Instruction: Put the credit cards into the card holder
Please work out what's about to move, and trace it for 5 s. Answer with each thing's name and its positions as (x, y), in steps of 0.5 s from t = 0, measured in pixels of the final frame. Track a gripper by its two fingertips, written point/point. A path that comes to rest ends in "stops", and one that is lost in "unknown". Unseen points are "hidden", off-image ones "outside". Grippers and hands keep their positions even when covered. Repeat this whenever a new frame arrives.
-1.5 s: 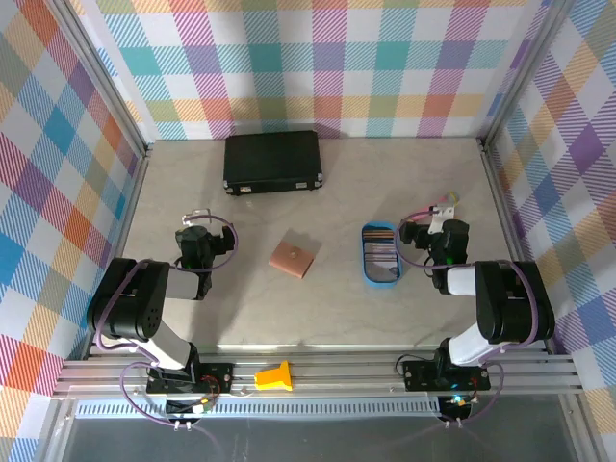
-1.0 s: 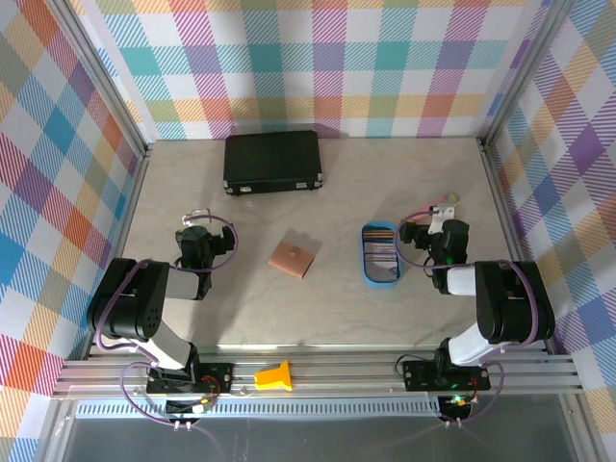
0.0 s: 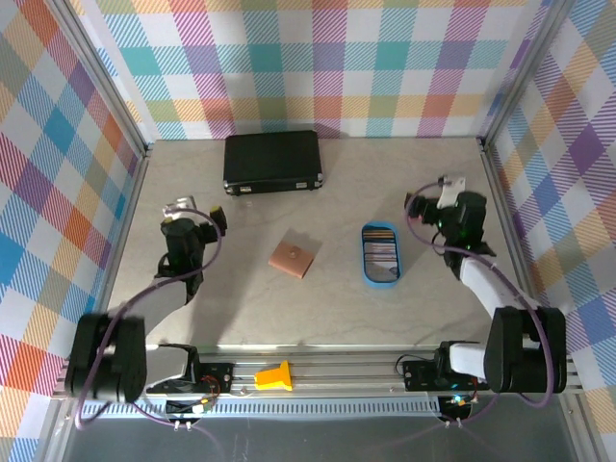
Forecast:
robot's left gripper: (179, 216)/(213, 209) (221, 238)/(240, 220) (240, 265)/(258, 246) (244, 270)/(263, 252) (246, 271)/(264, 253) (252, 271)/(269, 256) (252, 272)/(269, 257) (255, 275)/(272, 261) (266, 269)/(278, 261) (274, 256)/(284, 251) (280, 253)/(290, 249)
robot's right gripper: (412, 195)/(442, 193) (317, 226)/(330, 219) (305, 250)/(315, 245) (302, 262)/(311, 259) (298, 289)/(306, 286) (287, 257)/(300, 254) (291, 257)/(303, 253) (302, 273)/(312, 272) (297, 258)/(308, 256) (307, 251)/(317, 250) (315, 252)/(326, 251)

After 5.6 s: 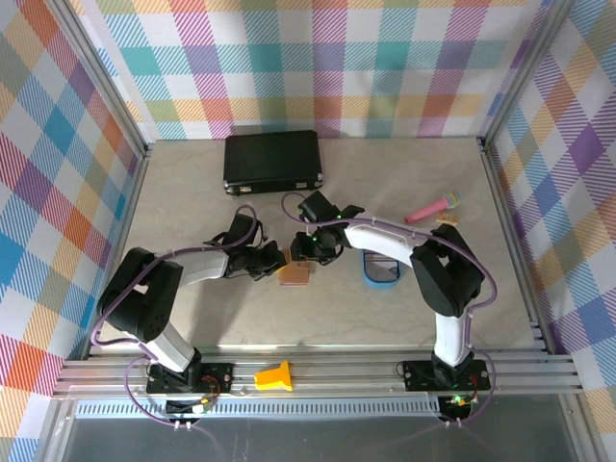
robot's right gripper: (297, 257)/(307, 257) (296, 261)/(306, 260) (296, 262)/(305, 262) (301, 262)/(302, 262) (302, 266)/(314, 263) (305, 281)/(311, 267) (298, 278)/(299, 263) (295, 274)/(297, 260) (295, 272)/(297, 262) (299, 258)/(299, 258) (324, 255)/(327, 254)

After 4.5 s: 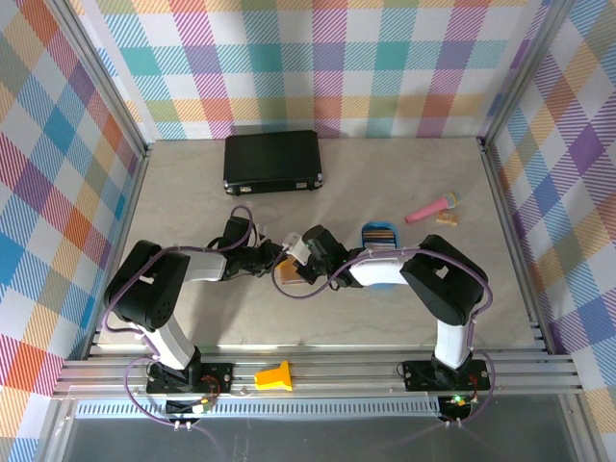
robot's left gripper: (285, 260)/(287, 258) (286, 260)/(288, 258) (285, 259)/(288, 257) (285, 259)/(288, 257) (284, 259)/(288, 257) (286, 260)/(289, 258) (279, 256)/(284, 254) (268, 264)/(274, 261) (264, 269)/(271, 266) (264, 269)/(271, 266) (259, 270)/(266, 266)
robot's right gripper: (299, 258)/(299, 258) (324, 256)/(327, 254) (320, 248)/(336, 244) (310, 258)/(322, 258) (323, 263)/(323, 263) (322, 266)/(329, 267) (300, 246)/(314, 245) (297, 259)/(313, 258) (295, 261)/(309, 261) (293, 260)/(305, 260) (281, 255)/(292, 256)

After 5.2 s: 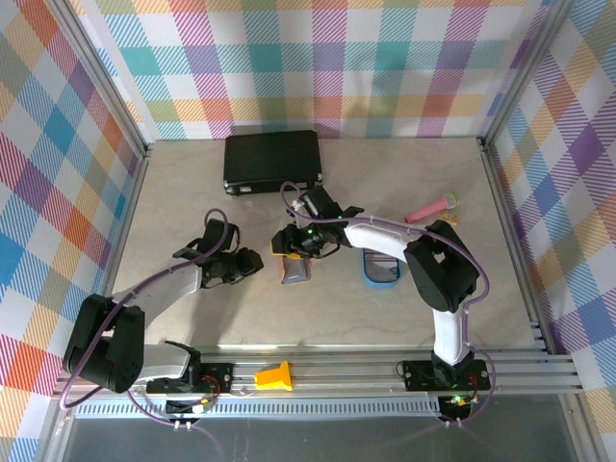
tan leather card holder: (295, 264) (285, 264) (278, 264) stops
robot's left gripper: (252, 269)/(259, 265) (239, 271)/(247, 267) (243, 273)/(249, 269) (252, 272)/(254, 271) (252, 274)/(254, 272) (252, 274)/(254, 273) (252, 274)/(254, 272) (254, 272)/(256, 271) (252, 272)/(255, 271) (249, 270)/(252, 268) (254, 268)/(254, 268)
robot's right gripper: (273, 253)/(283, 255) (261, 264)/(272, 267) (254, 266)/(269, 268) (255, 262)/(269, 265) (279, 248)/(296, 248) (281, 257)/(299, 257) (280, 258)/(298, 259) (263, 261)/(279, 261) (253, 258)/(268, 260) stops

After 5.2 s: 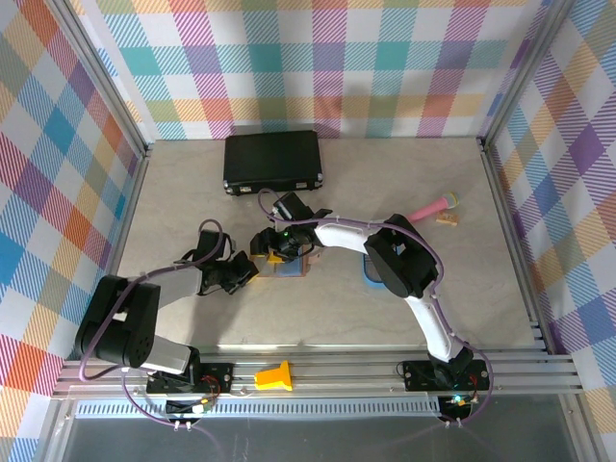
robot's right gripper: (253, 256)/(268, 259) (269, 248)/(287, 249) (283, 255)/(302, 256) (281, 255)/(300, 256) (271, 252)/(288, 254) (257, 249)/(273, 252) (252, 250)/(267, 253) (255, 251)/(271, 254) (268, 248)/(286, 250) (273, 249)/(290, 250) (256, 255)/(270, 256)

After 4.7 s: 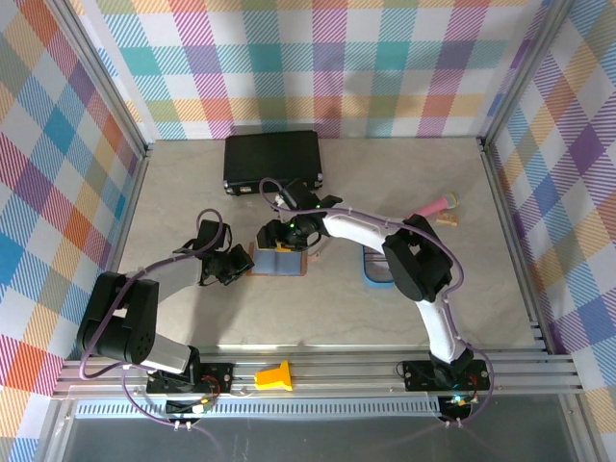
robot's left gripper: (248, 266)/(250, 265) (245, 266)/(247, 265) (246, 266)/(249, 265) (245, 255)/(248, 253) (256, 233)/(263, 233) (296, 227)/(303, 241) (306, 249)/(309, 267) (307, 254)/(309, 272) (308, 257)/(309, 276) (308, 260)/(309, 279) (308, 264)/(309, 283)
robot's right gripper: (262, 248)/(277, 248) (254, 256)/(267, 257) (250, 249)/(265, 251) (305, 217)/(319, 217) (354, 223)/(373, 211) (384, 260)/(392, 238) (386, 270)/(386, 248) (384, 271)/(381, 249) (381, 270)/(378, 253) (380, 261)/(379, 254) (380, 257)/(380, 253)

